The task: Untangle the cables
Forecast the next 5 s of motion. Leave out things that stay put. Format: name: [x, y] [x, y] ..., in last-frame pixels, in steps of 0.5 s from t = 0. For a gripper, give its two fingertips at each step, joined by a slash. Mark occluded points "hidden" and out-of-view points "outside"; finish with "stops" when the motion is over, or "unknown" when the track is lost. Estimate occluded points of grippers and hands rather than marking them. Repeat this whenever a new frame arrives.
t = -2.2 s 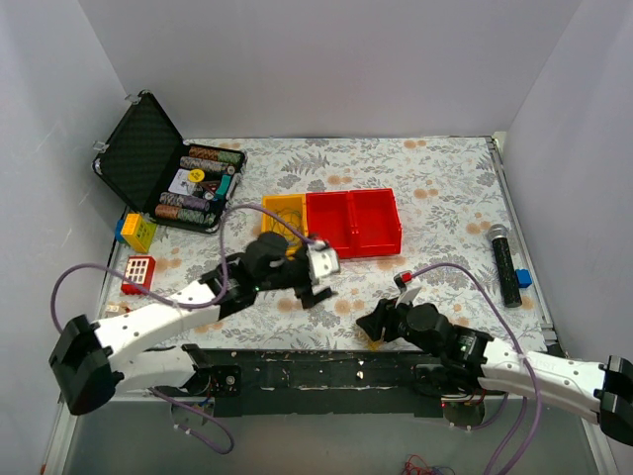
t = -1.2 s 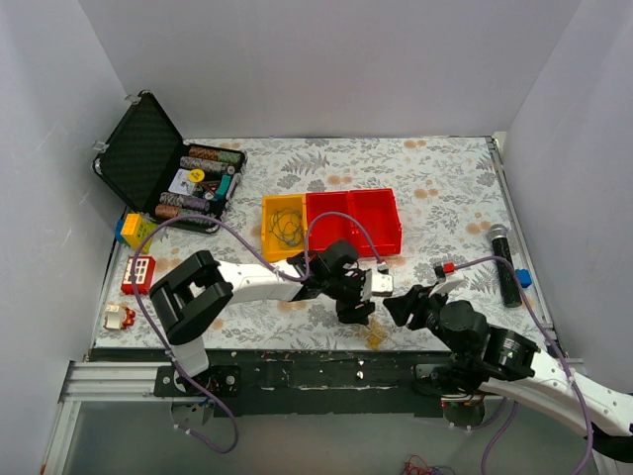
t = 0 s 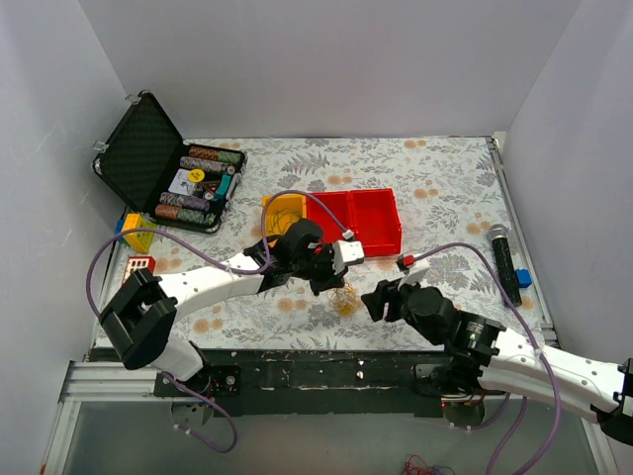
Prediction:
tangled yellow and white cable bundle: [344, 301] [341, 298] [340, 304] [341, 305] [343, 305] [344, 305] [343, 305] [341, 305] [342, 304] [345, 297] [354, 273]
thin orange cable: [344, 299] [341, 296] [340, 301] [341, 302] [343, 303] [344, 304] [343, 303] [343, 293] [348, 272] [352, 248] [345, 196]
robot's left gripper: [344, 284]/[344, 286] [346, 280]/[347, 282] [351, 283]/[353, 286] [333, 288]/[338, 302] [335, 285]/[340, 305] [341, 299]/[341, 301] [348, 291]/[348, 293] [351, 267]/[351, 269] [353, 253]/[353, 255] [361, 200]/[361, 203] [340, 78]/[343, 81]
robot's right gripper: [362, 296]/[381, 289] [346, 296]/[363, 285] [342, 295]/[354, 287] [355, 294]/[363, 290] [360, 300]/[367, 296] [360, 300]/[368, 297] [357, 296]/[367, 292] [343, 295]/[364, 280] [330, 286]/[349, 271] [330, 299]/[344, 290] [341, 314]/[355, 306]

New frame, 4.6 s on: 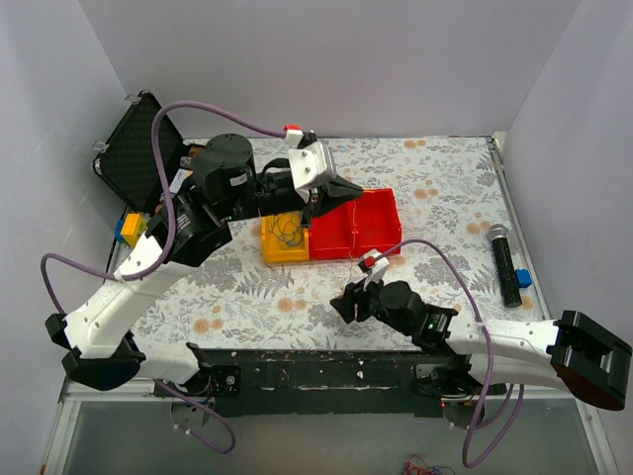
tangled yellow and white cable bundle: [346, 295] [355, 268] [331, 266] [339, 260] [346, 267] [350, 279] [356, 287] [333, 287] [309, 289] [312, 282] [312, 284]
thin orange cable: [352, 244] [343, 185] [335, 202] [345, 207] [346, 203] [341, 194] [330, 172] [318, 176] [305, 181] [308, 182] [307, 189]
robot's left gripper: [363, 189]/[364, 192] [323, 50]/[325, 53] [329, 105]/[332, 108] [345, 134]/[347, 137] [345, 135]/[347, 139] [337, 87]/[339, 91] [290, 15]/[294, 19] outside [282, 35]/[286, 38] [287, 42]/[291, 46] [287, 57]/[290, 61]
robot's right gripper: [331, 301]/[345, 291] [342, 316]/[356, 308] [341, 289]/[360, 277] [332, 274]/[353, 256] [330, 250]/[342, 242] [337, 284]/[347, 277] [344, 309]/[357, 302] [348, 313]/[361, 307] [312, 272]/[328, 254] [296, 261]/[315, 240] [319, 260]/[335, 244]

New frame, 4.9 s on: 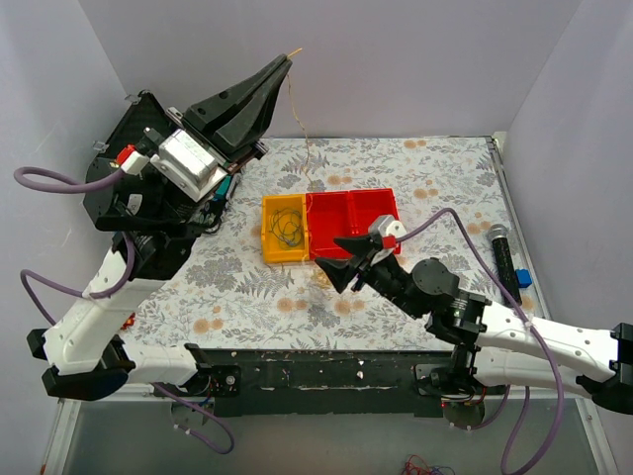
tangled yellow and white cable bundle: [319, 281] [265, 301] [268, 300] [272, 297] [290, 290] [301, 285] [311, 281] [316, 276] [312, 271] [311, 277] [311, 293]
thin orange cable: [309, 184] [300, 216] [301, 215] [301, 217] [304, 246] [308, 244] [311, 242] [312, 241] [311, 238] [317, 231] [335, 221]
robot's left gripper: [286, 54]/[290, 58] [312, 105]/[314, 108] [313, 106]/[316, 109] [308, 101]/[311, 104] [288, 95]/[332, 145] [291, 174]/[323, 221] [291, 211]/[316, 254] [302, 217]/[323, 241] [315, 232]/[320, 239] [319, 244]/[322, 249] [320, 265]/[322, 270]
robot's right gripper: [315, 257]/[332, 240] [312, 287]/[331, 266] [284, 287]/[301, 264] [265, 277]/[278, 258] [278, 253]/[278, 253] [297, 231]/[297, 231] [300, 216]/[300, 216] [296, 217]/[296, 217] [294, 213]/[294, 213] [293, 200]/[293, 200] [296, 175]/[296, 175]

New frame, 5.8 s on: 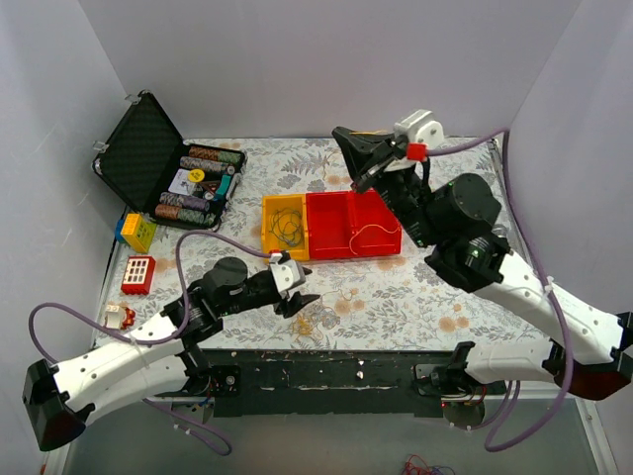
thin orange cable: [366, 204] [364, 208] [364, 213] [367, 219] [370, 225] [370, 227] [368, 226] [366, 225] [366, 225] [357, 229] [356, 229]
robot's left gripper: [312, 273]/[320, 295] [300, 258]/[315, 297] stops
robot's right gripper: [335, 127]/[335, 127] [346, 148]/[346, 148] [364, 169]/[364, 169] [363, 190]/[363, 190] [358, 199]/[358, 199] [363, 221]/[365, 221] [349, 212]/[369, 214] [356, 202]/[369, 203] [352, 205]/[358, 205] [358, 191]/[367, 191] [349, 240]/[370, 230]

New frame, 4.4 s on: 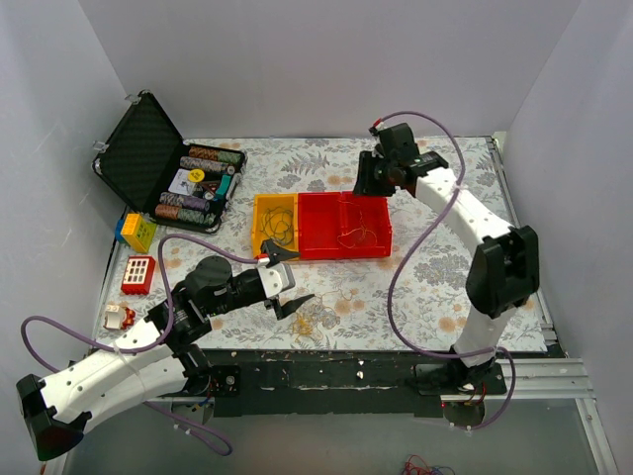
robot's right gripper: [354, 193]/[364, 194] [351, 237]/[372, 229] [356, 230]/[377, 217] [354, 223]/[360, 219] [368, 213]/[368, 213] [356, 221]/[377, 211] [334, 235]/[353, 234] [334, 227]/[347, 228] [345, 226]/[345, 226] [362, 210]/[362, 210] [352, 220]/[353, 220]

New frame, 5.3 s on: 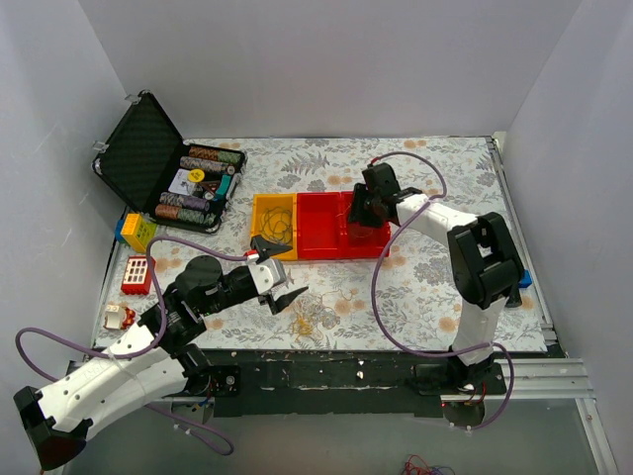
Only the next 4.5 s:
tangled yellow and white cable bundle: [312, 321] [312, 321] [312, 321] [312, 321] [312, 321] [312, 315] [315, 304] [319, 297] stops
robot's left gripper: [292, 248]/[308, 286] [294, 249]/[309, 287] [295, 262]/[308, 302] [302, 291]/[308, 314] [314, 296]/[315, 309] [320, 293]/[321, 295] [327, 277]/[327, 280] [332, 270]/[332, 272] stops
robot's right gripper: [347, 221]/[360, 223] [358, 214]/[369, 217] [361, 230]/[376, 231] [355, 278]/[364, 275] [354, 275]/[361, 273] [354, 274]/[358, 272] [345, 276]/[358, 267] [340, 275]/[349, 260] [332, 279]/[335, 271] [331, 276]/[335, 266]

